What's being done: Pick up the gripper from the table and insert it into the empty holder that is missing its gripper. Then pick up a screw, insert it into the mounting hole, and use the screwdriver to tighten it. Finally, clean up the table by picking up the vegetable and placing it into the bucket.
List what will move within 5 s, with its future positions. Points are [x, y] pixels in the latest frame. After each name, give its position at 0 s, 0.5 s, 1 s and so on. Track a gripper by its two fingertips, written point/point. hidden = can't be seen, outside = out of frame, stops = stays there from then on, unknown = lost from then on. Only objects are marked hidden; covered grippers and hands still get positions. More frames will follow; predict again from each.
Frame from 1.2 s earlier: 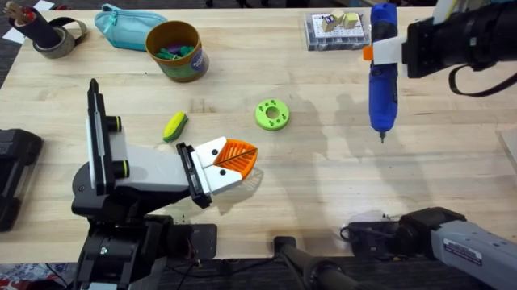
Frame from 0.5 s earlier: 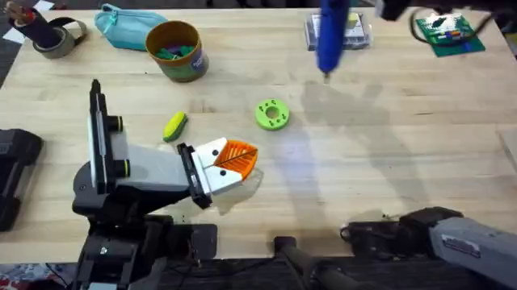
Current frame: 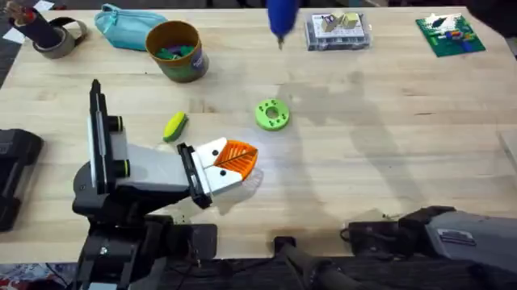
blue electric screwdriver: [283, 2] [241, 4] [205, 11] [195, 38] [188, 61] [185, 72] [183, 79] [183, 84] [184, 87] [185, 89] [177, 65]
right gripper: outside outside outside [174, 28]/[181, 11] [172, 69]/[178, 37] [172, 88]/[177, 53] [171, 93]/[176, 59] [171, 97]/[176, 63] [173, 100]/[177, 66] [174, 101]/[178, 68] [163, 78]/[168, 45]

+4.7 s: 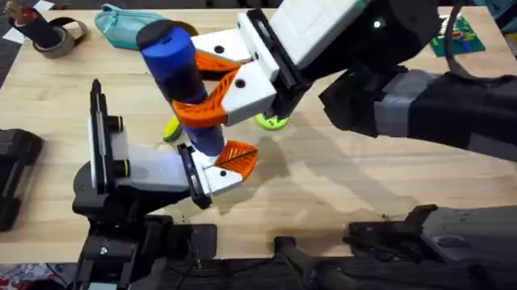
blue electric screwdriver: [185, 89] [172, 50] [224, 31] [299, 39] [353, 64] [348, 77] [343, 91] [344, 90] [344, 90] [344, 91] [343, 95]
left gripper: [257, 148]/[258, 151] [257, 149]/[258, 151] [257, 149]/[258, 151] [257, 148]/[258, 151] [254, 143]/[256, 146] [235, 121]/[254, 135] [216, 99]/[251, 125] [150, 102]/[201, 108] [139, 105]/[191, 110] [141, 104]/[193, 109] [144, 101]/[194, 107]
right gripper: [174, 101]/[178, 68] [155, 63]/[162, 31] outside [307, 39]/[322, 26] [330, 66]/[344, 48] [338, 57]/[367, 26] [346, 49]/[390, 3] [368, 64]/[432, 34] [368, 64]/[432, 34] [369, 67]/[433, 40] [372, 70]/[433, 51]

